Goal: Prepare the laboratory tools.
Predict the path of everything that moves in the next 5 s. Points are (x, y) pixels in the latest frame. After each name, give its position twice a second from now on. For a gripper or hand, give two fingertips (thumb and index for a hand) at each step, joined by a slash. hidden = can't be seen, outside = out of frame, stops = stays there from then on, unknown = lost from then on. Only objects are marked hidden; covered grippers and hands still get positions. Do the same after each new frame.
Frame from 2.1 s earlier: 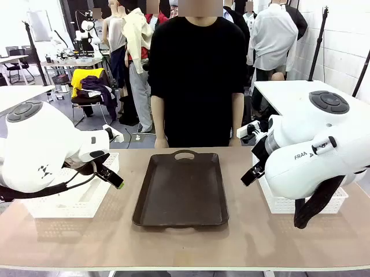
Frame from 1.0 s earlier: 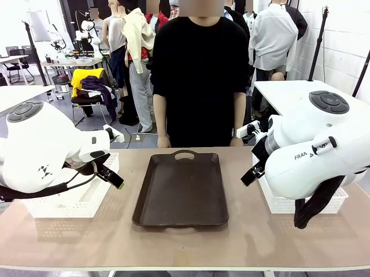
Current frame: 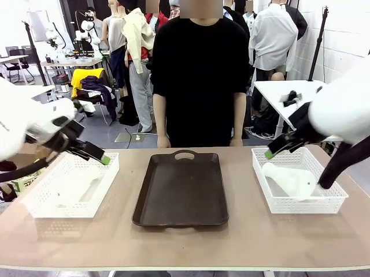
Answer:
hand on the left: (169, 147)/(166, 152) (169, 147)/(166, 152) (169, 147)/(166, 152) (169, 147)/(166, 152) (170, 147)/(166, 152) (171, 147)/(167, 152) (172, 147)/(168, 151) (173, 146)/(169, 150) (175, 146)/(171, 150) (177, 146)/(173, 149) (174, 146)/(170, 149)
hand on the right: (230, 148)/(234, 153) (230, 148)/(234, 153) (231, 148)/(234, 153) (231, 148)/(235, 153) (233, 147)/(236, 153) (240, 139)/(245, 143) (256, 119)/(262, 120) (266, 111)/(274, 113) (267, 122)/(279, 130) (269, 133)/(284, 147) (263, 132)/(279, 146)
robot's left gripper: (106, 161)/(89, 157) (75, 154)/(69, 160) (53, 151)/(52, 163) (43, 151)/(42, 165) (47, 148)/(46, 162) stops
robot's right gripper: (292, 150)/(270, 155) (328, 147)/(316, 137) (337, 157)/(322, 142) (344, 157)/(329, 140) stops

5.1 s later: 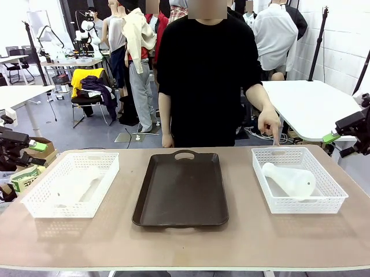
hand on the right: (262, 132)/(278, 145) (260, 130)/(276, 144) (255, 127)/(271, 139) (244, 136)/(253, 143) (232, 144)/(236, 147) stops
robot's right gripper: (342, 156)/(326, 141) (326, 130)/(307, 134) (302, 142)/(287, 153) (290, 156)/(275, 168) (283, 158)/(269, 169) (281, 164)/(267, 173) (280, 167)/(268, 175) (279, 171)/(272, 176) stops

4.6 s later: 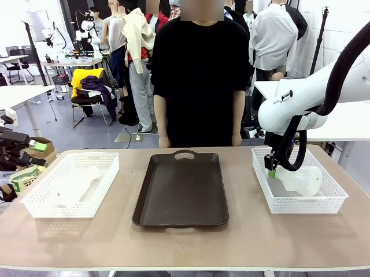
translucent conical flask with white cap: (298, 178) (298, 178) (307, 168) (319, 154) (322, 147) (325, 143) (325, 143) (325, 143) (325, 143) (325, 143) (316, 131)
hand on the left: (170, 147)/(166, 151) (170, 147)/(166, 151) (170, 147)/(166, 151) (169, 147)/(166, 151) (171, 146)/(166, 149) (170, 136)/(165, 137) (165, 105)/(159, 106) (176, 134)/(167, 147) (174, 131)/(164, 141) (172, 128)/(166, 136) (170, 137)/(164, 142)
robot's right gripper: (281, 171)/(273, 175) (281, 171)/(273, 175) (284, 167)/(276, 172) (298, 146)/(289, 150) (305, 131)/(295, 136) (302, 129)/(292, 134) (304, 130)/(293, 134) (304, 130)/(293, 134) (304, 130)/(293, 134) (304, 130)/(293, 134) (299, 124)/(288, 129)

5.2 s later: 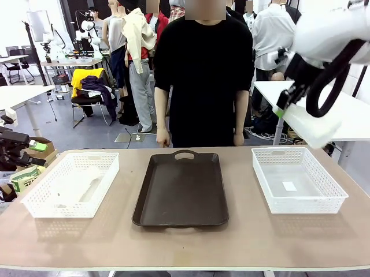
translucent conical flask with white cap: (310, 124) (252, 109) (213, 127) (198, 145) (197, 152) stops
hand on the left: (168, 145)/(162, 147) (170, 145)/(165, 148) (171, 119)/(169, 122) (169, 116)/(161, 109) (167, 118)/(150, 106) (168, 114)/(152, 106) (166, 115)/(149, 107) (164, 117)/(148, 108) (160, 122)/(151, 116) (153, 127)/(156, 132) (157, 134)/(154, 141)
robot's right gripper: (290, 110)/(280, 115) (233, 96)/(226, 101) (189, 120)/(183, 126) (179, 144)/(175, 150) stops

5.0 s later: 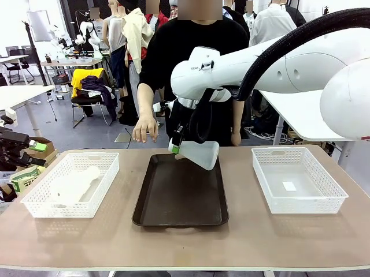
translucent conical flask with white cap: (197, 152) (197, 152) (197, 152) (197, 152) (194, 150) (187, 146) (179, 143) (173, 144) (171, 155) (175, 158) (174, 159)
hand on the left: (157, 134)/(154, 141) (161, 137)/(156, 139) (162, 133)/(163, 141) (164, 131)/(159, 142) (165, 128)/(158, 140) (165, 131)/(158, 141) (167, 140)/(163, 146) (168, 145)/(163, 149) (169, 147)/(165, 151) stops
hand on the right: (232, 143)/(235, 147) (235, 143)/(239, 146) (239, 143)/(243, 146) (241, 143)/(244, 147) (238, 143)/(242, 147) (234, 143)/(238, 147) (233, 144)/(236, 147) stops
robot's right gripper: (180, 146)/(175, 151) (180, 146)/(175, 151) (180, 146)/(175, 151) (180, 146)/(175, 151) (180, 146)/(175, 151) (168, 130)/(166, 136) (162, 125)/(162, 132) (160, 124)/(160, 132) (161, 135)/(161, 143) (168, 138)/(168, 145) (168, 141)/(168, 148)

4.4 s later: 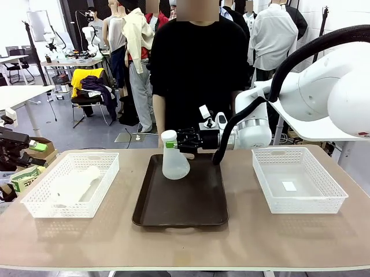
robot's right gripper: (167, 137)/(166, 144) (168, 141)/(168, 148) (171, 137)/(170, 149) (171, 139)/(171, 151) (171, 141)/(172, 153) (171, 141)/(172, 153) (179, 134)/(179, 146) (220, 124)/(219, 135) (268, 125)/(263, 134) (277, 127)/(271, 136) (277, 127)/(271, 136)

